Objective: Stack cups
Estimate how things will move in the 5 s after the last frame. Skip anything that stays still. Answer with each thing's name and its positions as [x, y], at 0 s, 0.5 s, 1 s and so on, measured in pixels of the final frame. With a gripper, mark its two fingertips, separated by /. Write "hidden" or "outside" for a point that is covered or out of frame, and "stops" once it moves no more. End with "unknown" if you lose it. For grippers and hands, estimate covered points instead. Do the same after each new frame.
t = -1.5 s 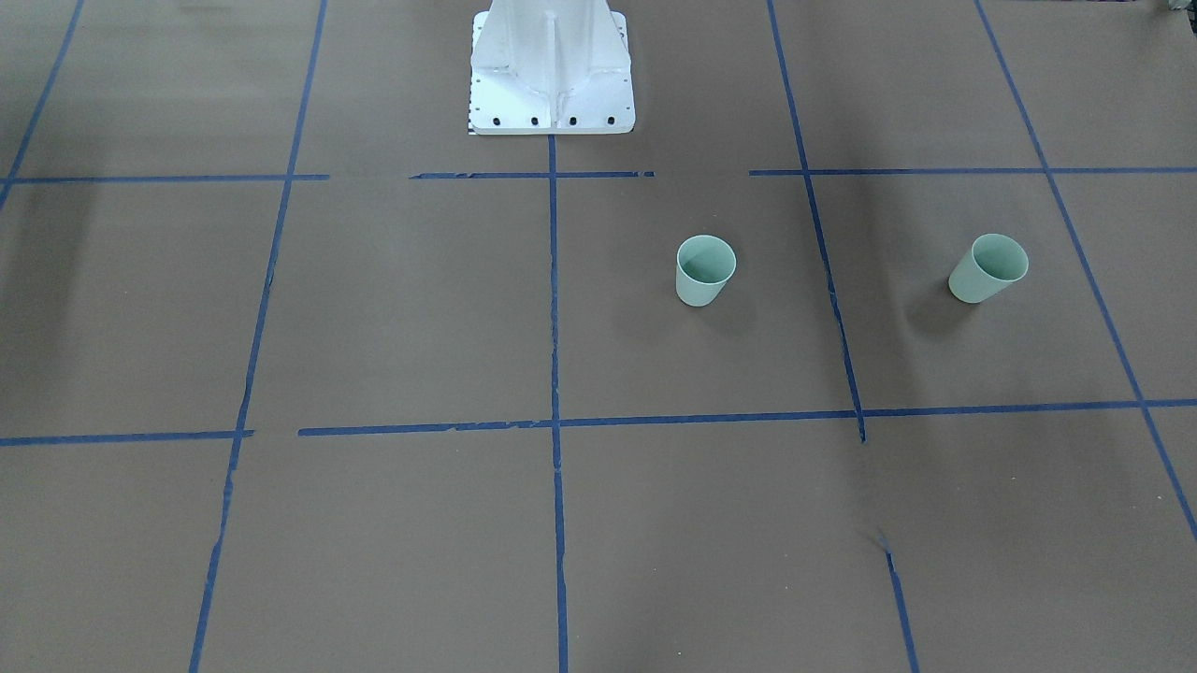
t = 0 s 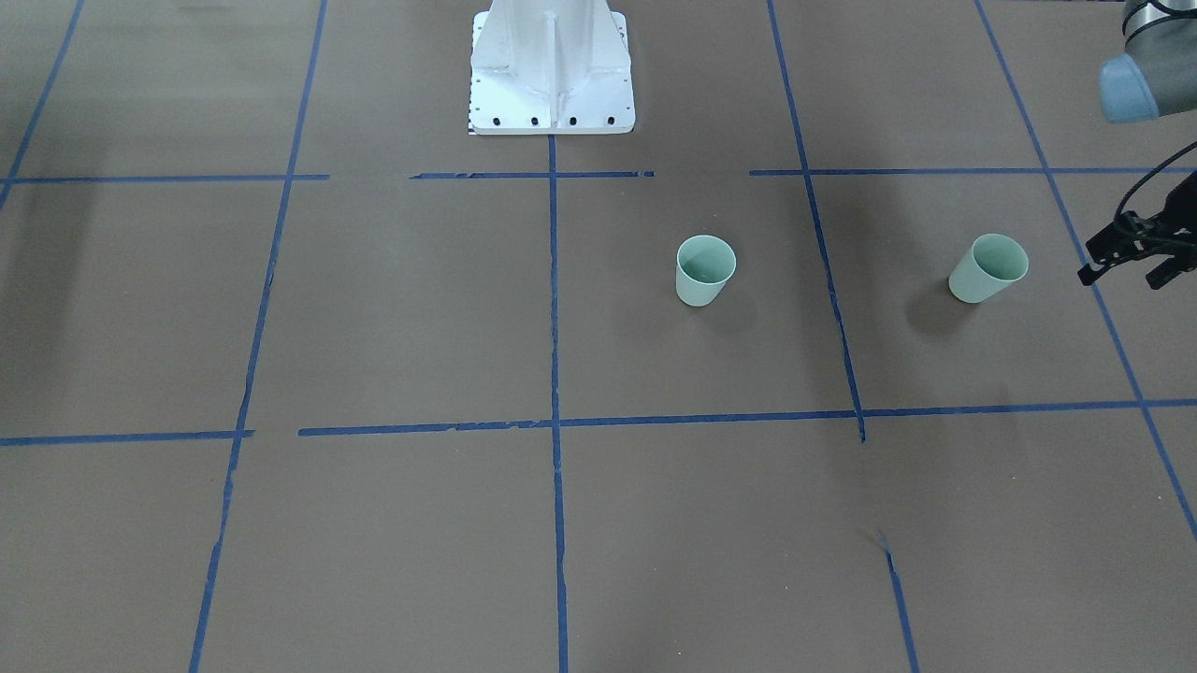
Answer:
mint green cup: [988, 267] [988, 267] [988, 267] [983, 265] [974, 259] [964, 254] [879, 249] [795, 245] [728, 240] [717, 237] [711, 243]
robot's left gripper: [1145, 285]/[1082, 281] [1083, 275]/[1024, 273] [1065, 262]/[1011, 258] [1039, 262]/[1003, 260] [1016, 263]/[1015, 263] [996, 249]/[994, 249] [890, 261]/[889, 261] [772, 241]/[770, 241] [758, 228]/[757, 229] [742, 224]/[741, 224] [741, 225]/[739, 225]

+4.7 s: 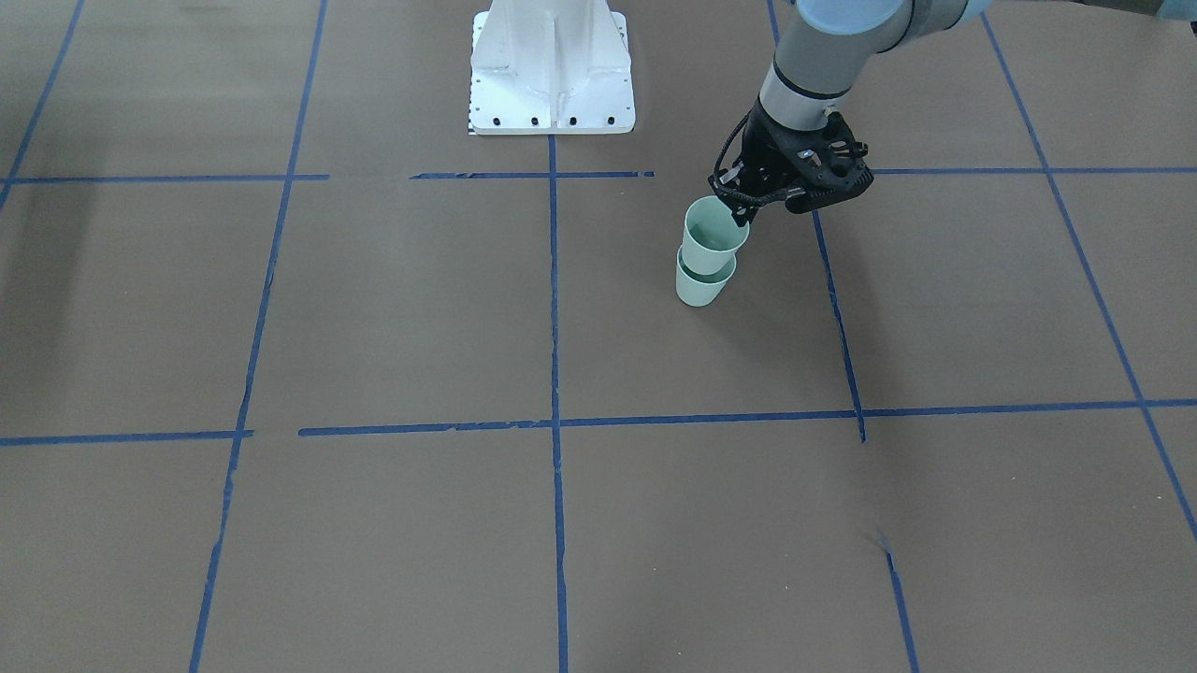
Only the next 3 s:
mint green cup: [713, 236] [710, 249] [707, 262] stops
robot's left gripper: [740, 223]/[739, 224] [754, 226]/[732, 233] [782, 218]/[721, 235] [912, 236]/[845, 240] [1174, 212]/[1101, 215] outside outside

